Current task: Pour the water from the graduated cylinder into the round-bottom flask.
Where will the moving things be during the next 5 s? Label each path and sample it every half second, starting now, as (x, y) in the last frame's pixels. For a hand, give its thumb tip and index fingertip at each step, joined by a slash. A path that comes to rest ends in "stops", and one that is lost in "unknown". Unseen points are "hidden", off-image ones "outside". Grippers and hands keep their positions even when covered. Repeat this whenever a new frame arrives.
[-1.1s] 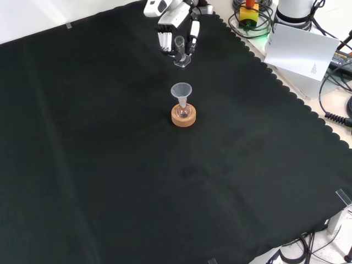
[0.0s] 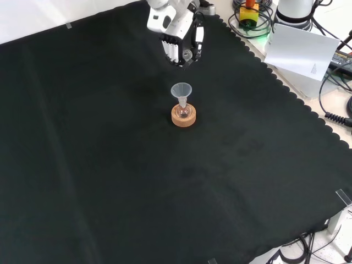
clear graduated cylinder: (186, 56) (184, 57) (182, 58) (182, 60) stops
white five-fingered robot hand: (196, 58)/(181, 64) (193, 58)/(178, 67) (190, 58)/(175, 69) (190, 60)/(175, 71) stops

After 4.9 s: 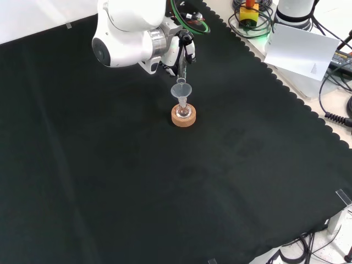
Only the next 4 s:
clear graduated cylinder: (183, 63) (183, 63) (183, 63) (183, 64) (183, 64) (182, 62) (179, 58) (176, 56) (172, 56)
white five-fingered robot hand: (191, 61)/(176, 74) (191, 61)/(176, 74) (191, 62)/(176, 74) (191, 63)/(177, 75) (191, 63)/(177, 75) (190, 61)/(175, 73) (187, 58)/(173, 69) (184, 57)/(169, 66) (181, 57)/(166, 65)

